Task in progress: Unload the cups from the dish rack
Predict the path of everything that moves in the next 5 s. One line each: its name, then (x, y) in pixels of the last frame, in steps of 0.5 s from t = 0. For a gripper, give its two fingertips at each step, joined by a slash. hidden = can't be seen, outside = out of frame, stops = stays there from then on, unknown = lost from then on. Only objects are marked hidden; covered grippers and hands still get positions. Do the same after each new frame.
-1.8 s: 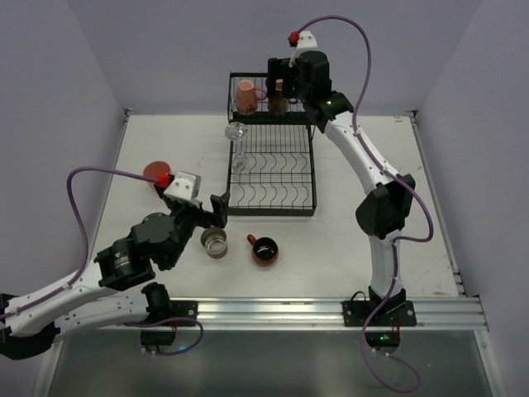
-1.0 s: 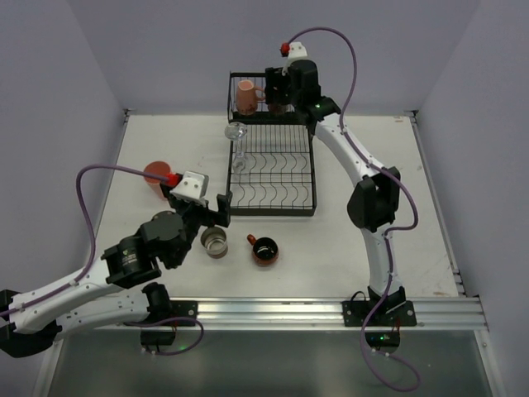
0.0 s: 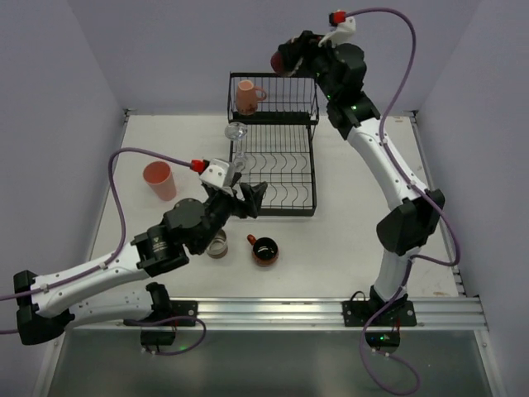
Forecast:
dark red mug: (284, 64) (301, 118) (307, 146) (312, 153) (315, 154) (317, 159) (322, 185) (321, 218) hidden hidden hidden
robot's left gripper: (241, 174)/(266, 183) (281, 155)/(297, 163) (297, 157)/(311, 164) (298, 158)/(313, 167) (299, 163)/(314, 170) (315, 165)/(316, 166) (329, 183)/(329, 183) (324, 222)/(324, 222) (313, 250)/(314, 250) (314, 249)/(314, 250) (311, 238)/(319, 249)
robot's right gripper: (281, 44)/(299, 46) (311, 110)/(318, 112) (309, 140)/(311, 143) (316, 144)/(317, 146) (320, 143)/(320, 145) (323, 150)/(322, 152) (342, 168)/(357, 173) (384, 175)/(406, 184) (393, 175)/(414, 184) (391, 176)/(413, 184) (386, 176)/(407, 183)

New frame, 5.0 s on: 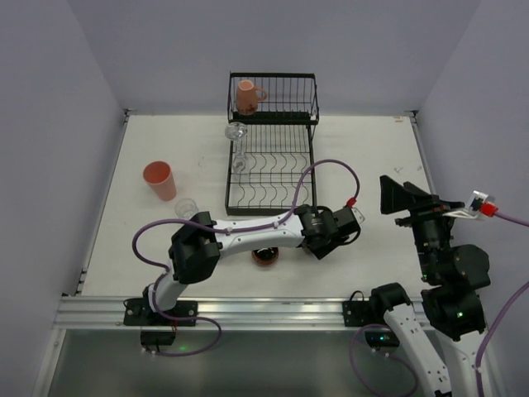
pink mug: (248, 97) (248, 97) (248, 97) (248, 97) (248, 97) (248, 97) (252, 96) (265, 85) (295, 77) (305, 92) (309, 104)
robot's left gripper: (310, 236)/(319, 249) (305, 185)/(332, 203) (214, 161)/(248, 170) (172, 184)/(206, 187) (178, 185)/(214, 190) (179, 183)/(215, 187) (180, 183)/(215, 187) (202, 177)/(235, 183) (261, 131)/(288, 133) (286, 113)/(304, 112) (299, 114)/(308, 114)
robot's right gripper: (385, 176)/(406, 182) (375, 171)/(396, 173) (322, 146)/(340, 143) (269, 82)/(289, 77) (236, 83)/(259, 72) (230, 91)/(251, 80) (235, 83)/(249, 77) (258, 62)/(272, 61) (297, 49)/(305, 56) (307, 66)/(310, 71) (311, 82)/(312, 88)

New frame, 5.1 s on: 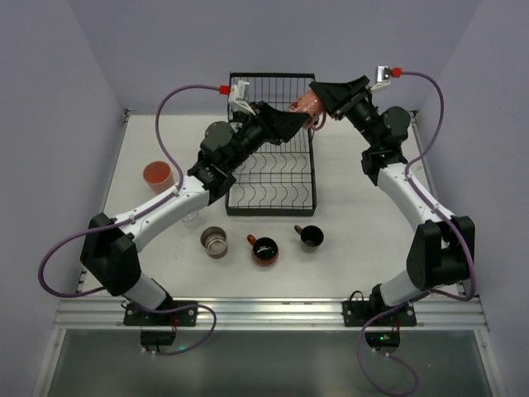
pink mug: (310, 108) (308, 114) (312, 151) (337, 191) hidden hidden hidden (341, 232) stops
robot's left gripper: (300, 113)/(308, 113) (305, 117)/(305, 117) (309, 156)/(309, 156) (347, 202)/(347, 202) (354, 224)/(354, 224) (347, 236)/(347, 237) (343, 241)/(343, 241) (340, 245)/(340, 245) (338, 234)/(341, 246) (342, 216)/(349, 236) (347, 189)/(360, 211)
robot's right gripper: (311, 83)/(312, 88) (317, 95)/(316, 102) (340, 133)/(345, 131) (416, 149)/(438, 159) (492, 183)/(506, 189) (484, 182)/(500, 189) (482, 183)/(498, 190) (480, 185)/(496, 191) (477, 184)/(492, 190) (471, 181)/(488, 185) (452, 170)/(470, 171)

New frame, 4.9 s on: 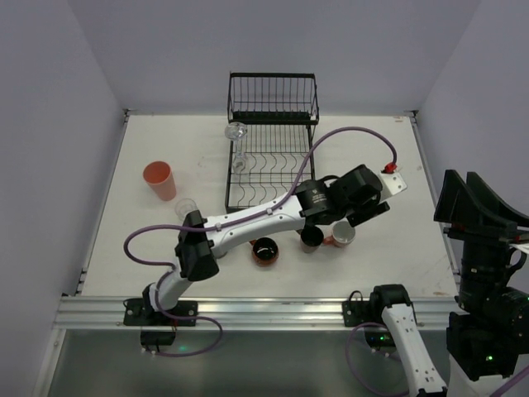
clear champagne flute: (238, 148) (238, 148) (238, 148) (238, 148) (236, 147) (235, 147) (235, 148) (243, 154) (254, 150) (317, 143) (341, 155)
robot's left gripper: (351, 188)/(363, 210) (307, 176)/(327, 197) (193, 158)/(226, 165) (175, 176)/(212, 183) (152, 178)/(189, 182) (152, 179)/(191, 183) (154, 179)/(192, 183) (160, 179)/(198, 184) (181, 179)/(217, 187) (242, 178)/(269, 187) (286, 171)/(302, 177)
robot's right gripper: (453, 170)/(471, 172) (409, 151)/(428, 149) (323, 155)/(337, 144) (250, 155)/(268, 144) (233, 141)/(250, 132) (226, 138)/(239, 132) (224, 135)/(232, 132) (237, 139)/(239, 138) (252, 129)/(254, 128) (320, 110)/(321, 110) (353, 124)/(353, 125)

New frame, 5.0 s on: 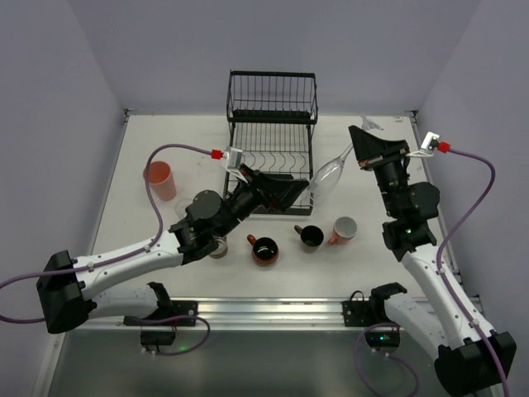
clear champagne flute: (342, 157) (346, 163) (347, 163) (350, 163) (353, 166) (355, 168) (347, 147) (361, 136) (360, 154) (354, 169) (346, 181)
robot's left gripper: (291, 175)/(306, 180) (303, 187)/(313, 189) (308, 196)/(318, 197) (316, 199)/(323, 201) (325, 196)/(328, 198) (333, 189)/(335, 190) (337, 155)/(340, 156) (369, 143)/(372, 144) (368, 156)/(370, 158) (357, 176)/(359, 177) (348, 185)/(350, 187)
robot's right gripper: (354, 126)/(354, 126) (361, 126)/(361, 127) (363, 125)/(363, 126) (363, 126)/(364, 127) (375, 133)/(375, 133) (379, 140)/(377, 142) (362, 149)/(367, 157) (366, 175)/(380, 181) (372, 204)/(387, 209) (371, 212)/(387, 217) (372, 214)/(388, 218)

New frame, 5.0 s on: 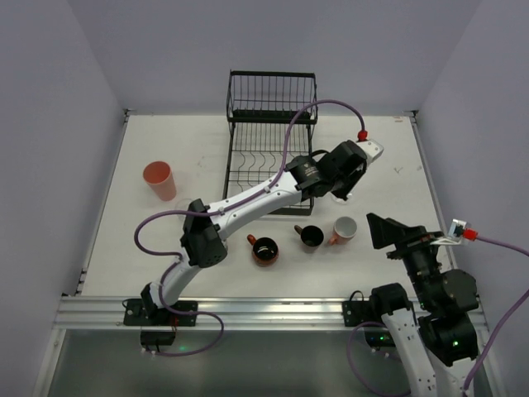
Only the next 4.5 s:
clear champagne flute: (345, 182) (339, 188) (335, 191) stops
robot's left gripper: (347, 186)/(349, 187) (340, 190)/(342, 191) (337, 194)/(339, 196) (338, 196)/(340, 198) (339, 197)/(341, 199) (339, 198)/(341, 200) (338, 194)/(345, 201) (338, 185)/(355, 201) (342, 179)/(362, 197) (345, 175)/(368, 195)
robot's right gripper: (372, 214)/(388, 218) (369, 215)/(385, 218) (368, 216)/(384, 218) (368, 216)/(384, 218) (368, 216)/(384, 218) (368, 216)/(384, 218) (368, 215)/(384, 218) (368, 216)/(384, 218) (369, 216)/(385, 218) (381, 220)/(398, 218)

